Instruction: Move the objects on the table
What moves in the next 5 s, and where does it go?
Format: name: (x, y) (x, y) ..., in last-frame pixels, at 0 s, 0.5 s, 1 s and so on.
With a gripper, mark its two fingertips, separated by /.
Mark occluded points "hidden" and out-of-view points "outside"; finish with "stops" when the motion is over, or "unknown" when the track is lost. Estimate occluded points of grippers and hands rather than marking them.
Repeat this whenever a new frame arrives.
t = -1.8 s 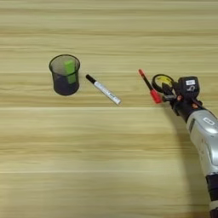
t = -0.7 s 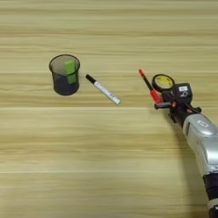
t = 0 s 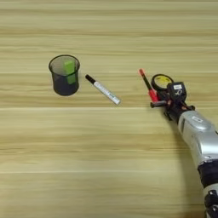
red and black marker: (149, 86) (139, 85) (135, 82) stops
black tape roll with yellow core: (163, 83) (163, 83) (163, 83) (163, 83) (163, 83) (163, 83) (163, 83) (163, 83) (163, 83) (162, 83) (159, 84)
black robot gripper: (157, 93)/(159, 92) (140, 89)/(142, 88) (134, 89)/(135, 87) (131, 90)/(136, 88) (140, 81)/(152, 79) (152, 70)/(174, 68) (150, 75)/(173, 72) (148, 80)/(173, 75) (148, 81)/(172, 76) (149, 82)/(171, 76) (147, 83)/(169, 78)

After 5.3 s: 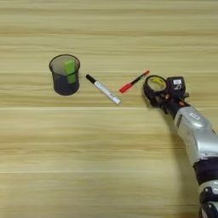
black tape roll with yellow core: (156, 85) (143, 104) (136, 114) (134, 114) (133, 114) stops
black robot gripper: (144, 84)/(167, 79) (131, 105)/(155, 99) (124, 116)/(148, 108) (126, 102)/(150, 93) (128, 89)/(151, 78) (130, 75)/(153, 63) (122, 76)/(142, 62) (120, 73)/(138, 59) (119, 71)/(134, 56) (118, 76)/(132, 60) (122, 81)/(134, 64)

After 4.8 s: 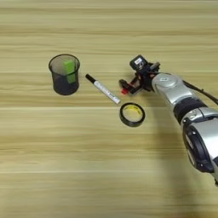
red and black marker: (134, 81) (135, 81) (138, 81) (142, 82) (142, 82) (143, 82) (143, 81) (142, 83) (141, 84) (148, 93) (154, 102)
black robot gripper: (120, 81)/(132, 64) (125, 81)/(137, 64) (131, 81)/(143, 65) (137, 82)/(149, 66) (136, 83)/(150, 67) (135, 83)/(151, 69) (134, 84)/(152, 71) (137, 85)/(148, 77) (140, 85)/(143, 83) (146, 95)/(150, 92) (152, 104)/(156, 101)

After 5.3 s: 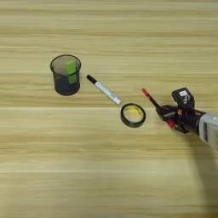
white marker with black cap: (103, 90) (103, 90) (103, 90) (103, 90) (103, 90) (103, 90) (103, 90) (103, 90) (103, 90) (102, 90) (109, 80)
black robot gripper: (156, 110)/(160, 107) (150, 111)/(160, 105) (144, 111)/(160, 104) (140, 109)/(163, 99) (125, 97)/(148, 82) (103, 94)/(124, 78) (99, 101)/(118, 86) (99, 104)/(118, 90) (100, 101)/(113, 92) (103, 100)/(111, 94) (112, 89)/(118, 85)

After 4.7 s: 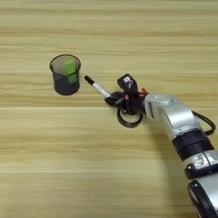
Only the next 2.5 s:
white marker with black cap: (102, 91) (114, 73) (147, 54) (168, 73) (174, 91) (173, 93)
black robot gripper: (105, 99)/(111, 95) (116, 82)/(123, 78) (148, 63)/(155, 61) (169, 83)/(175, 81) (173, 101)/(181, 99) (168, 102)/(179, 100)

